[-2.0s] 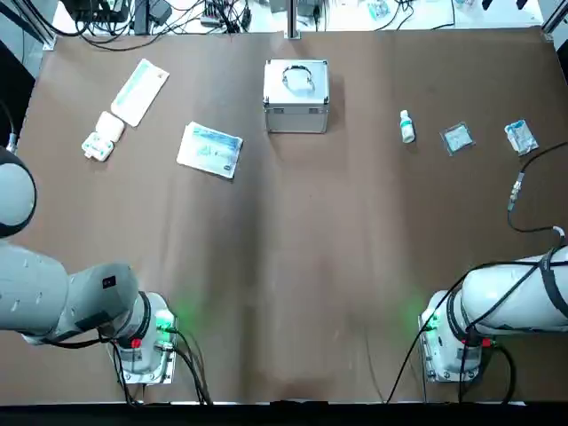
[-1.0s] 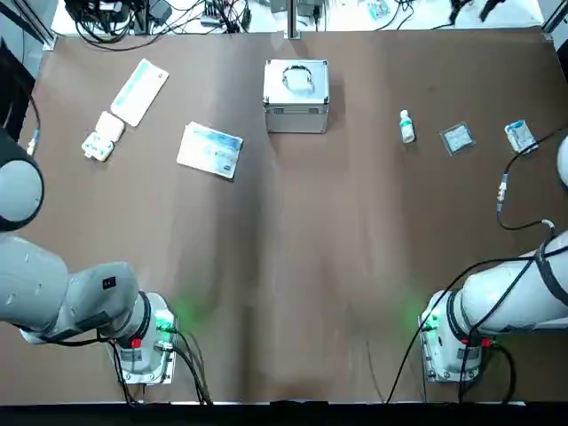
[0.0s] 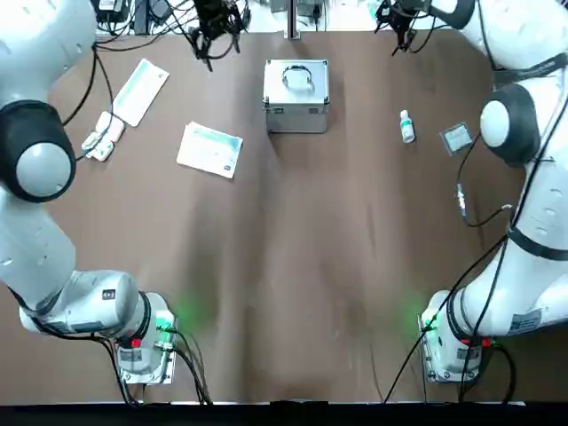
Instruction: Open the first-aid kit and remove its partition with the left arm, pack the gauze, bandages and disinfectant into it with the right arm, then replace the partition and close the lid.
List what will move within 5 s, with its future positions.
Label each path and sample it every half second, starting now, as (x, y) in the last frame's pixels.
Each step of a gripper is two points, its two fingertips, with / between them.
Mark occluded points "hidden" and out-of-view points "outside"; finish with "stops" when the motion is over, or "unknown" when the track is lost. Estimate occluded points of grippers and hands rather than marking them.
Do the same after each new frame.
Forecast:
left gripper: (211, 72)/(238, 53) (247, 85)/(267, 61) (272, 88)/(282, 63) (282, 86)/(286, 62) (287, 86)/(288, 63) (289, 86)/(290, 66) (291, 87)/(292, 68) (292, 88)/(292, 68) (292, 84)/(292, 73) (292, 81)/(292, 76) (292, 78)/(292, 74)
right gripper: (375, 32)/(392, 56) (349, 46)/(361, 72) (330, 59)/(338, 87) (324, 66)/(330, 96) (323, 69)/(329, 98) stops

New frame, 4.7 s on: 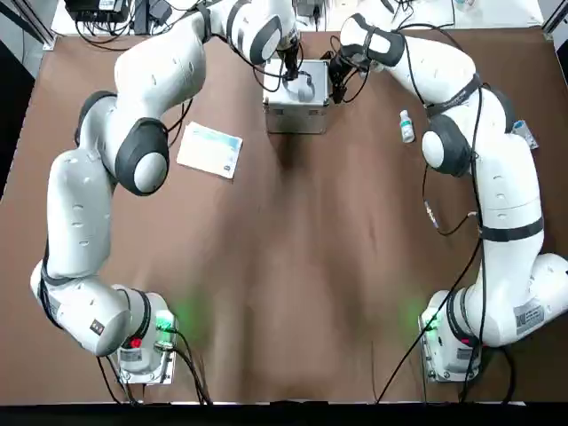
left gripper: (292, 80)/(292, 76) (292, 78)/(292, 74) (292, 78)/(292, 75) (292, 82)/(292, 78) (293, 86)/(293, 82) (294, 92)/(294, 88) (293, 98)/(293, 95) (290, 116)/(290, 113) (287, 128)/(287, 125) (287, 136)/(287, 132) (287, 138)/(287, 135)

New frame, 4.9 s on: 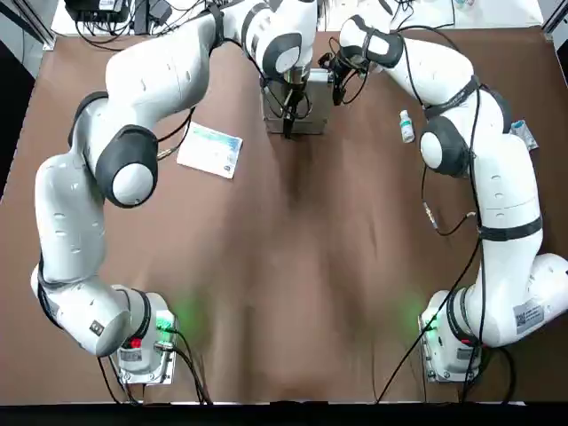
left gripper: (288, 138)/(288, 135) (287, 137)/(287, 134) (288, 136)/(288, 128) (291, 147)/(292, 122) (283, 135)/(287, 107) (263, 111)/(274, 84) (237, 86)/(257, 62) (208, 63)/(233, 43) (181, 47)/(208, 29) (138, 30)/(166, 20) (106, 21)/(134, 14)
right gripper: (324, 72)/(329, 101) (324, 72)/(329, 101) (324, 72)/(329, 101) (324, 72)/(329, 101) (324, 72)/(329, 101) (324, 72)/(329, 101) (324, 72)/(329, 101) (324, 71)/(330, 100) (326, 71)/(334, 97) (333, 72)/(343, 94) (351, 64)/(365, 83)

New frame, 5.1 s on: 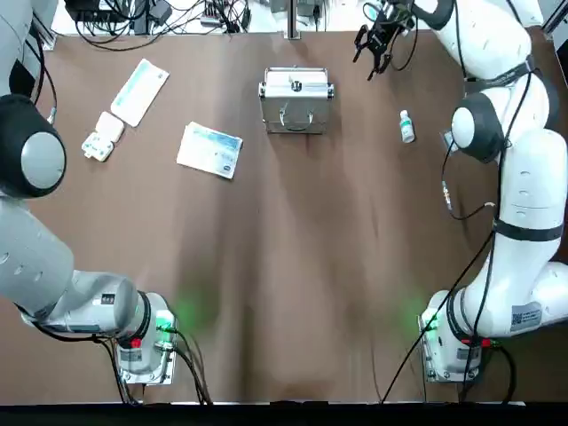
left gripper: (102, 20)/(130, 13) (96, 19)/(124, 12) (94, 19)/(123, 12) (93, 19)/(122, 12) (103, 21)/(134, 17) (117, 25)/(149, 22) (153, 37)/(182, 39) (195, 50)/(221, 55) (241, 61)/(267, 57) (264, 82)/(291, 81) (269, 85)/(295, 84)
right gripper: (353, 62)/(368, 81) (383, 43)/(405, 53) (426, 15)/(452, 21) outside outside (435, 31)/(462, 33) (432, 41)/(459, 43) (428, 56)/(453, 59) (418, 82)/(442, 85) (413, 103)/(435, 107) (404, 119)/(426, 122)

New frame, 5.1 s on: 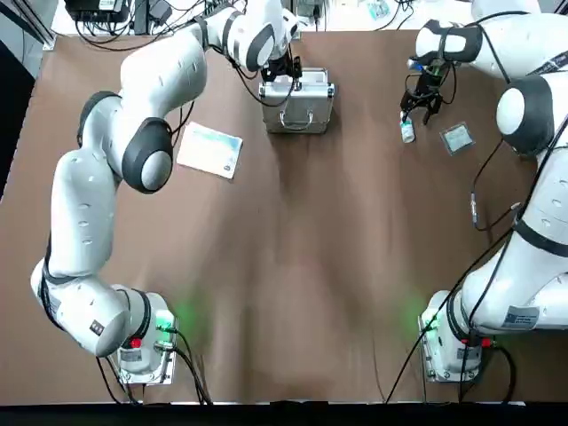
white partition tray: (296, 85) (296, 85) (296, 85) (296, 85) (296, 84) (296, 79) (296, 71) (279, 42) (236, 21) (210, 31) (207, 48)
small white disinfectant bottle: (406, 127) (407, 127) (409, 127) (411, 126) (415, 112) (413, 99) (405, 90) (381, 86) (340, 72) hidden hidden
left gripper: (270, 85)/(296, 84) (273, 87)/(297, 87) (275, 88)/(297, 88) (280, 89)/(292, 89) (284, 88)/(289, 88) (285, 85)/(290, 85) (286, 81)/(290, 80) (269, 54)/(273, 53) (225, 28)/(230, 28) (199, 38)/(204, 37) (197, 54)/(202, 53)
right gripper: (403, 122)/(425, 124) (400, 126)/(420, 128) (402, 133)/(416, 135) (404, 131)/(417, 132) (407, 117)/(420, 117) (405, 104)/(418, 105) (397, 94)/(411, 95) (374, 90)/(387, 90) (333, 75)/(346, 76) (316, 85)/(328, 87) (305, 90)/(317, 93)

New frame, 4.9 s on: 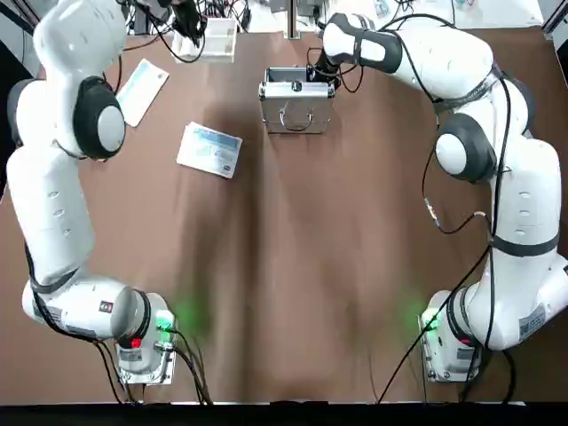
white partition tray: (204, 40) (213, 68) (216, 80) stops
left gripper: (194, 47)/(199, 46) (204, 73)/(209, 72) (207, 83)/(212, 81) (199, 69)/(213, 71) (154, 32)/(188, 27) (125, 24)/(159, 20) (99, 20)/(130, 18) (90, 18)/(120, 16) stops
right gripper: (307, 90)/(319, 92) (300, 91)/(312, 94) (299, 84)/(321, 90) (320, 68)/(340, 76) (366, 44)/(387, 53) (407, 71)/(425, 76) (447, 105)/(462, 106) (462, 131)/(474, 130) (462, 137)/(473, 139) (462, 138)/(470, 140) (463, 138)/(467, 139)

